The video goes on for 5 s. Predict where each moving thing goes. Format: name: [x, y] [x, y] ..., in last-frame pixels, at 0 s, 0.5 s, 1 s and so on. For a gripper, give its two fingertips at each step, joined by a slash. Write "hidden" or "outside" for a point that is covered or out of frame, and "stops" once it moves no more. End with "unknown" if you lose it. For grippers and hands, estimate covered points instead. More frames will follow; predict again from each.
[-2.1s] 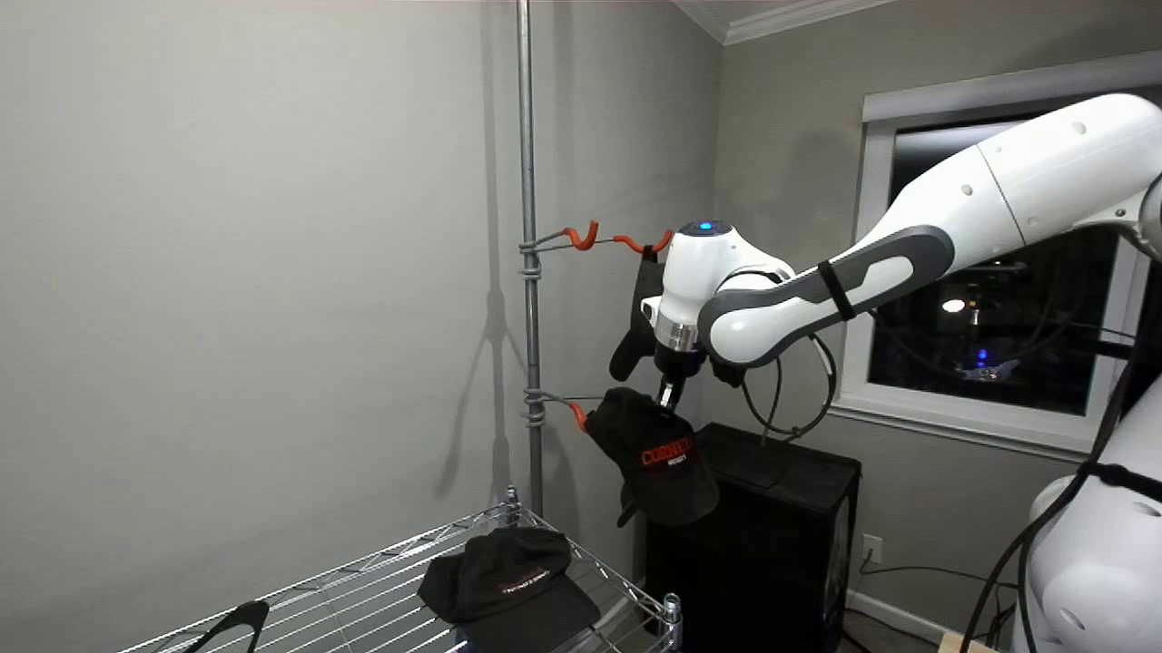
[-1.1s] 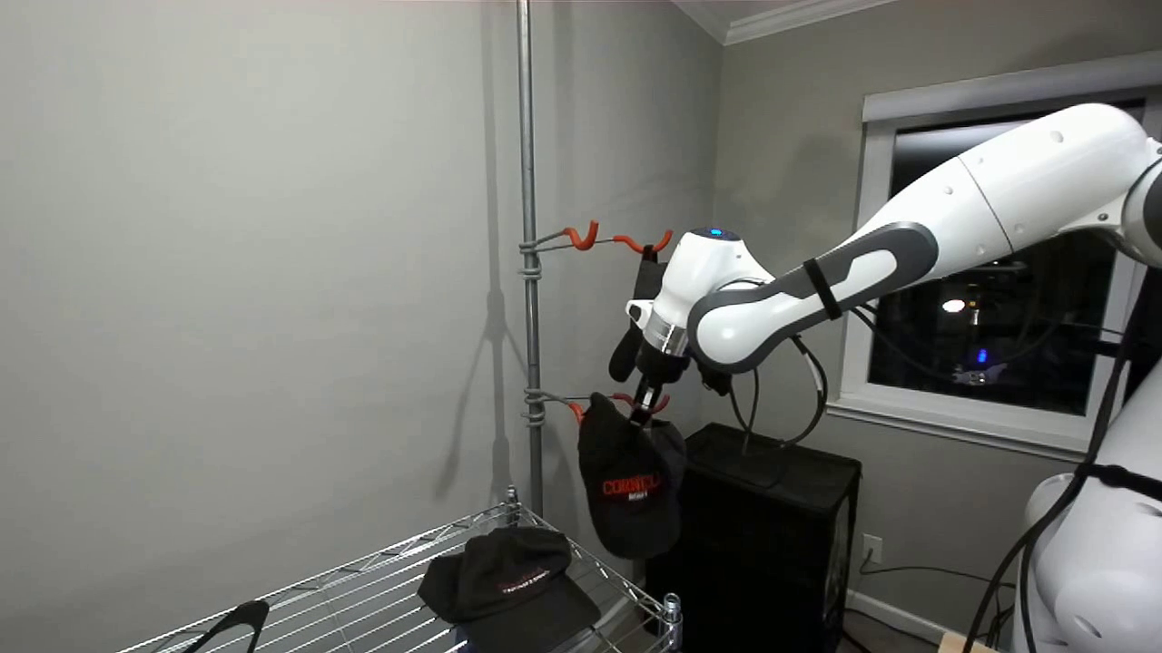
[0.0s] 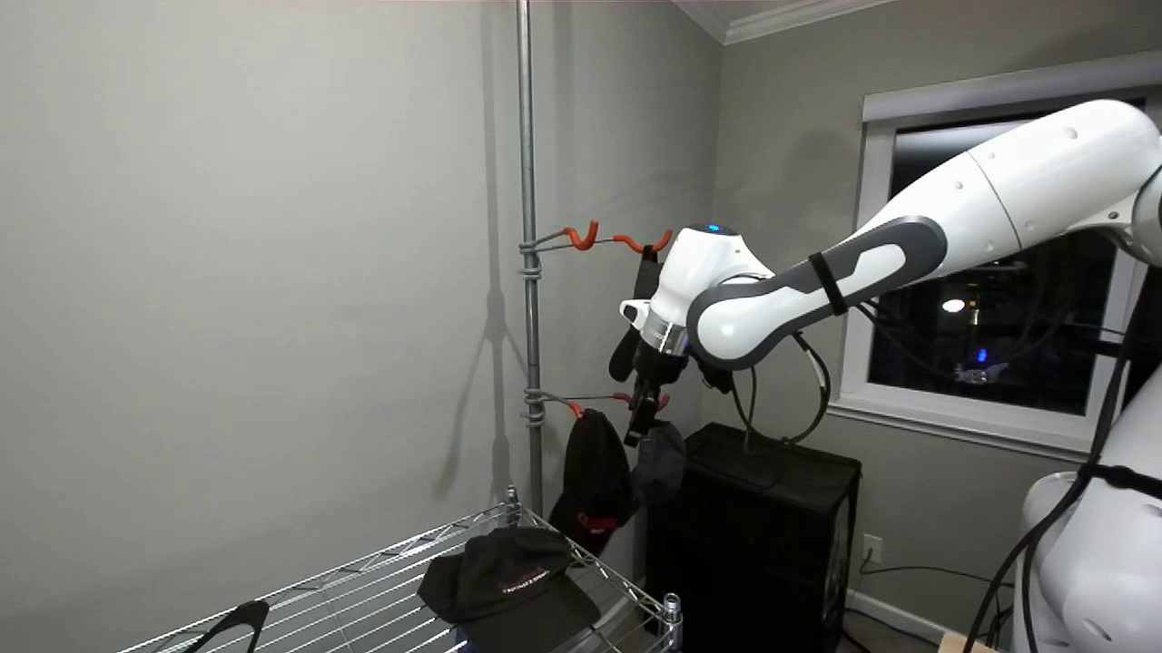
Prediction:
black cap with white Engineering lettering: [508, 591] [508, 591] [508, 591] [508, 591] [508, 591] [508, 592] [506, 594] [505, 596] [494, 587] [480, 541] [472, 461]
gripper: [634, 412]/[630, 444] [613, 426]/[614, 462] [576, 460]/[584, 503] [533, 501]/[535, 547] [517, 526]/[512, 568] [513, 529]/[507, 570] [516, 546]/[511, 571] [512, 559]/[511, 564] [490, 546]/[490, 548] [486, 477]/[486, 479] [484, 400]/[484, 402]

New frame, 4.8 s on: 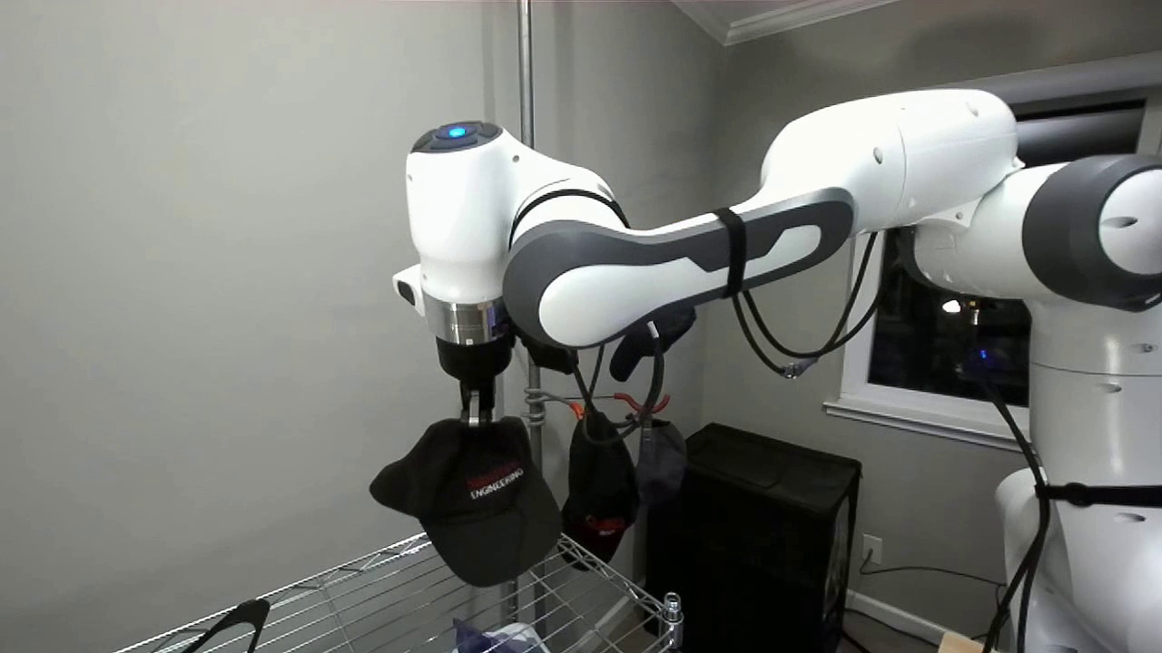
black cap with white Engineering lettering: [472, 499] [474, 406] [501, 328] [532, 279] [559, 250] [591, 232] [592, 229] [582, 226] [580, 229] [592, 255] [593, 282]
gripper: [484, 434]/[484, 436] [489, 345]/[489, 347] [518, 267]/[518, 269] [547, 218]/[547, 220] [574, 200]/[573, 202] [613, 187]/[612, 189] [614, 188]/[613, 190] [583, 186]/[583, 187] [605, 192]/[604, 194] [614, 211]/[612, 216] [626, 212]/[613, 236]

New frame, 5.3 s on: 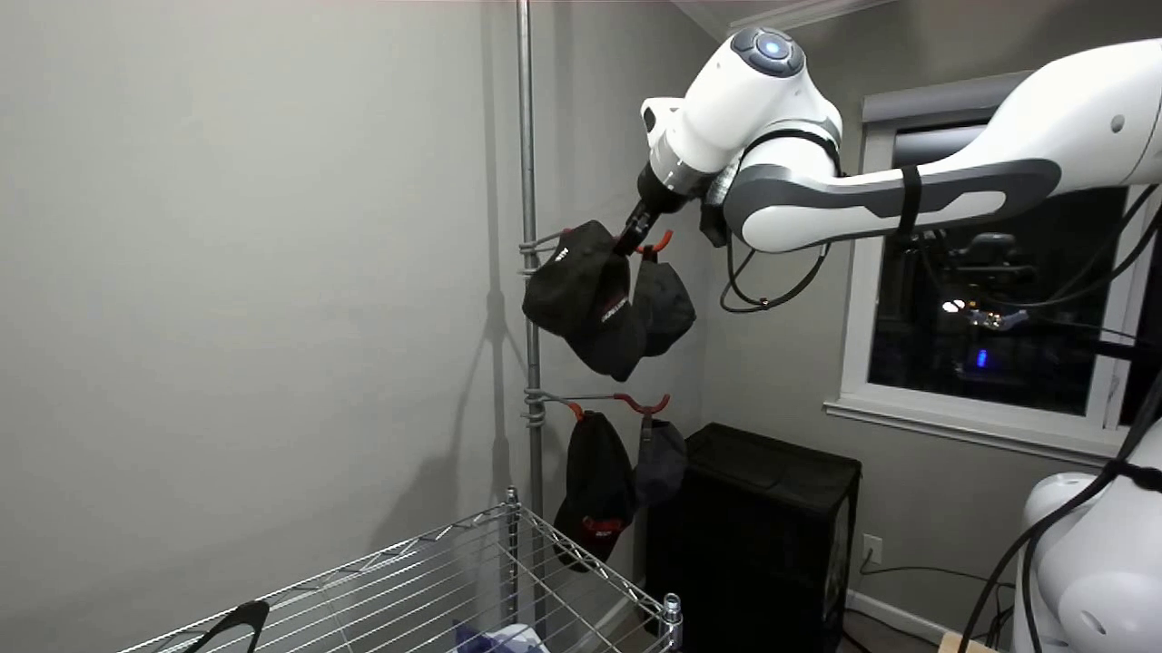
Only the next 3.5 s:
gripper: [638, 218]/[619, 251] [652, 235]/[630, 272] [640, 245]/[623, 283] [630, 281]/[618, 322] [627, 356]/[618, 395] [618, 380]/[605, 417] [618, 379]/[604, 416] unknown

